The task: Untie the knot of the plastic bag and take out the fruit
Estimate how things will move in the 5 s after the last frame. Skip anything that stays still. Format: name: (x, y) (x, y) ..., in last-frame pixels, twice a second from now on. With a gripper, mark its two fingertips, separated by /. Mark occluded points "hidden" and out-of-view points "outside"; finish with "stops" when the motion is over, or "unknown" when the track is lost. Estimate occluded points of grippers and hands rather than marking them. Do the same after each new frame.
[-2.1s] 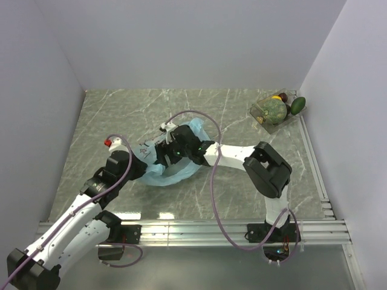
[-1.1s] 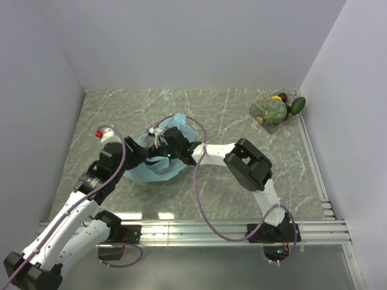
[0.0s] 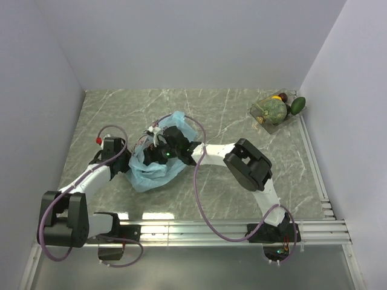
small green toy watermelon: hidden hidden hidden (162, 162) (168, 151) (199, 116) (265, 86) hidden hidden (287, 92) (288, 93)
robot's left gripper: (133, 164)/(137, 160) (139, 167)/(143, 163) (140, 165)/(142, 163) (140, 165)/(141, 164) (133, 158)/(140, 152) (115, 147)/(132, 138) (109, 150)/(128, 142) (102, 148)/(121, 139) stops
robot's right gripper: (141, 171)/(150, 161) (142, 174)/(151, 164) (146, 178)/(155, 167) (155, 171)/(164, 158) (155, 160)/(165, 146) (185, 110)/(202, 98) (268, 72)/(287, 78) (282, 80)/(297, 88) (283, 86)/(297, 93) stops

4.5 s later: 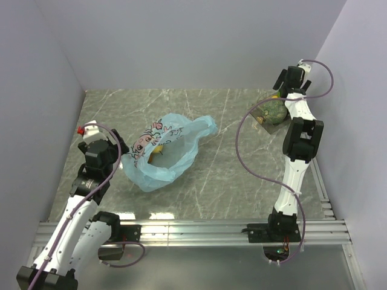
light blue plastic bag: (164, 152) (164, 152) (164, 152) (164, 152) (164, 152) (162, 153) (159, 151) (156, 150) (155, 150) (157, 151) (160, 152)
robot's left gripper: (102, 147)/(121, 138) (102, 146)/(122, 138) (108, 143)/(128, 137) (132, 135)/(151, 136) (149, 147)/(157, 148) (142, 148)/(142, 148) (138, 148)/(146, 147) (113, 139)/(123, 132) (113, 140)/(125, 130) (124, 144)/(135, 136) (141, 148)/(151, 143)
robot's right gripper: (281, 87)/(296, 94) (281, 88)/(297, 95) (274, 78)/(293, 85) (215, 87)/(234, 84) (182, 128)/(195, 116) (157, 157)/(163, 151) (147, 154)/(158, 147) (146, 153)/(157, 148) (146, 153)/(157, 148) (148, 154)/(160, 149) (151, 156)/(164, 152)

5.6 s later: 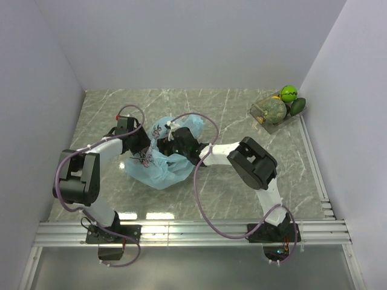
light blue plastic bag: (163, 153) (167, 153) (167, 153) (163, 155) (166, 157) (169, 157) (172, 158) stops
yellow pear-like fruit: hidden (171, 147) (175, 146) (177, 146) hidden hidden hidden hidden hidden (293, 103) (293, 106)
robot's left gripper: (144, 149)/(152, 144) (129, 133)/(143, 125) (143, 134)/(158, 137) (156, 151)/(162, 153) (152, 142)/(152, 142) (163, 148)/(163, 148) (157, 148)/(157, 148) stops
robot's right gripper: (154, 157)/(166, 153) (166, 152)/(178, 144) (172, 154)/(184, 144) (174, 155)/(185, 144) (184, 155)/(192, 140) (242, 96)/(260, 96) (275, 99)/(289, 106) (289, 94)/(302, 101) (284, 99)/(299, 108) (285, 102)/(300, 111) (284, 104)/(299, 114)

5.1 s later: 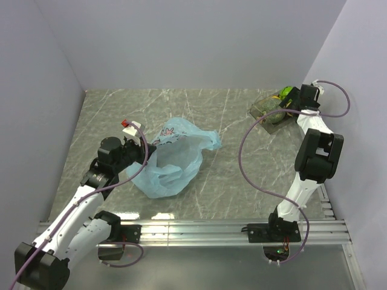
light blue plastic bag: (173, 158) (173, 158) (172, 157) (170, 157) (164, 157) (156, 153) (165, 149) (178, 145) (190, 142) (192, 137) (190, 136)
robot's left gripper: (156, 147)/(156, 147) (156, 147)/(156, 147) (155, 146)/(155, 146) (150, 144)/(150, 144) (145, 147)/(145, 147) (141, 146)/(141, 146) (181, 118)/(181, 118) (170, 159)/(170, 159) (168, 155)/(169, 156) (153, 127)/(166, 127) (152, 126)/(163, 123)
robot's right gripper: (284, 105)/(298, 115) (284, 105)/(299, 116) (273, 97)/(290, 107) (199, 127)/(207, 122) (167, 152)/(171, 146) (171, 163)/(176, 158) (196, 136)/(204, 131) (190, 154)/(195, 150) (180, 160)/(185, 156) (176, 155)/(186, 150) (174, 155)/(186, 150)

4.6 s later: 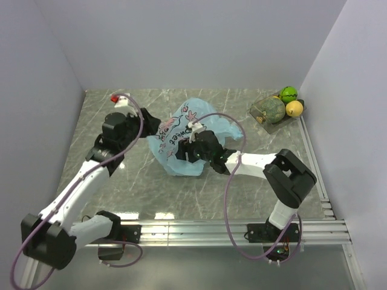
light blue plastic bag: (191, 137) (190, 136) (187, 137) (187, 141) (187, 143) (191, 144) (191, 146) (184, 147) (182, 150) stops
orange fruit: hidden hidden hidden hidden hidden hidden (186, 147) (196, 133) (224, 91) hidden hidden
robot's left gripper: (146, 122)/(159, 120) (154, 127)/(165, 124) (163, 136)/(172, 134) (170, 143)/(175, 142) (174, 142)/(174, 142) (166, 141)/(166, 141) (160, 142)/(160, 142) (150, 142)/(150, 142) (135, 135)/(142, 133) (122, 130)/(141, 125) (122, 132)/(142, 127)
robot's right gripper: (175, 156)/(186, 150) (174, 155)/(186, 149) (170, 152)/(184, 146) (169, 154)/(181, 149) (168, 155)/(178, 151) (177, 157)/(186, 152) (185, 157)/(194, 150) (188, 148)/(196, 140) (213, 103)/(225, 97) (276, 88)/(288, 92) (286, 89)/(298, 93)

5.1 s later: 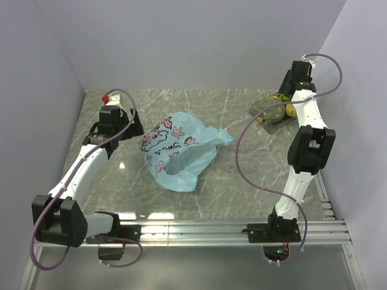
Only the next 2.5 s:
robot's left gripper: (123, 132)/(142, 127) (122, 132)/(142, 127) (121, 130)/(140, 125) (92, 114)/(116, 107) (62, 138)/(89, 129) (72, 144)/(98, 135)
robot's right gripper: (285, 92)/(296, 96) (281, 94)/(297, 100) (287, 77)/(306, 86) (322, 99)/(350, 111) (308, 134)/(335, 142) (311, 140)/(337, 148)

